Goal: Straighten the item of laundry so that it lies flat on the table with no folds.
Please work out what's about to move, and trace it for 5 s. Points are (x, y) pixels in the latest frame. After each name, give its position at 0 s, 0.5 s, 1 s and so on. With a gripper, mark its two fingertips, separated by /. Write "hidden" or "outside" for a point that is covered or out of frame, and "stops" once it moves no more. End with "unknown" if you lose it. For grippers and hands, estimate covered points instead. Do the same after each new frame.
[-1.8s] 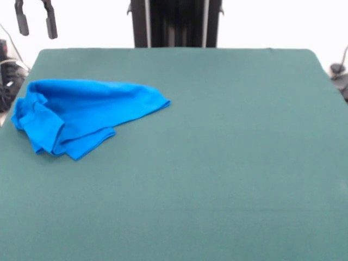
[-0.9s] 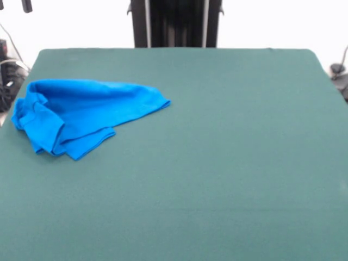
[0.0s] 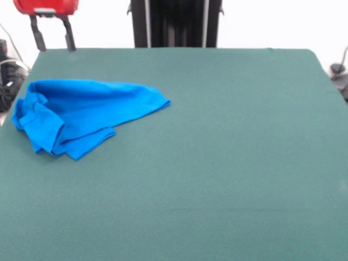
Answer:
blue T-shirt: (79, 111) (79, 111) (79, 111) (79, 111) (79, 111) (78, 111) (77, 110) (76, 107) (77, 101) (80, 96) (78, 99)
gripper: (68, 48)/(47, 47) (87, 71)/(66, 71) (86, 84)/(66, 85) (83, 98)/(63, 98) (83, 109)/(63, 110) (78, 109)/(59, 109) (74, 108)/(55, 108) (66, 94)/(47, 94) (79, 69)/(60, 68) (97, 58)/(78, 58) (107, 55)/(89, 54)

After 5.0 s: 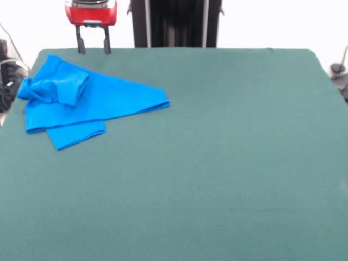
blue T-shirt: (78, 99) (78, 99) (78, 99) (79, 100) (79, 100) (82, 101) (83, 101) (82, 100) (79, 99) (77, 94) (78, 86)
gripper: (108, 55)/(90, 54) (101, 64)/(82, 62) (80, 79)/(60, 76) (73, 88)/(54, 86) (86, 96)/(67, 94) (93, 98)/(76, 97) (83, 97)/(83, 97) (80, 96)/(80, 96) (63, 82)/(63, 82) (53, 51)/(53, 51) (59, 29)/(59, 29)

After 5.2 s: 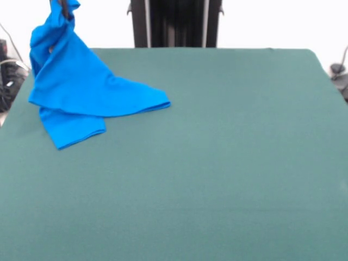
blue T-shirt: (79, 82) (86, 77) (100, 71) (124, 66) (170, 64) (204, 65) (243, 46) (280, 28) (305, 2) (300, 0) (311, 0)
gripper: (66, 15)/(66, 15) outside outside outside outside outside outside outside outside outside outside

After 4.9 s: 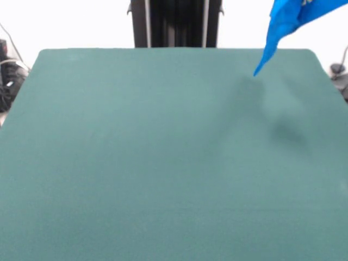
blue T-shirt: (310, 0) (321, 5) (338, 22) (339, 39) (334, 65) (307, 75) (232, 79) (177, 89) (163, 100) (158, 105) (152, 103)
gripper: outside outside outside outside outside outside outside (131, 16)/(131, 16) (111, 44)/(111, 44) (102, 57)/(102, 57) (94, 54)/(94, 54)

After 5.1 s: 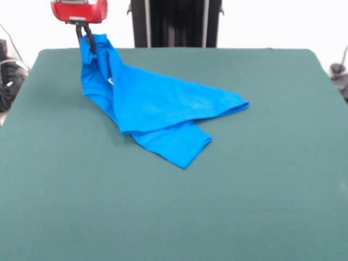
gripper: (92, 54)/(92, 54) (98, 64)/(98, 64) (115, 68)/(98, 67) (112, 66)/(95, 66) (113, 56)/(95, 55) (105, 35)/(86, 32) (109, 46)/(89, 43) (127, 68)/(107, 66) (141, 93)/(121, 92) (140, 99)/(120, 98) (133, 99)/(114, 98)

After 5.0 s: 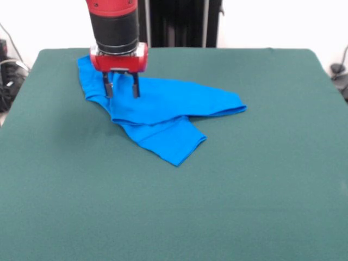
gripper: (134, 99)/(115, 98) (122, 106)/(103, 104) (124, 124)/(105, 122) (125, 125)/(106, 123) (113, 124)/(107, 123) (104, 119)/(104, 119) (105, 119)/(103, 119) (116, 120)/(96, 117) (122, 123)/(102, 120) (131, 127)/(111, 125) (124, 127)/(124, 127)

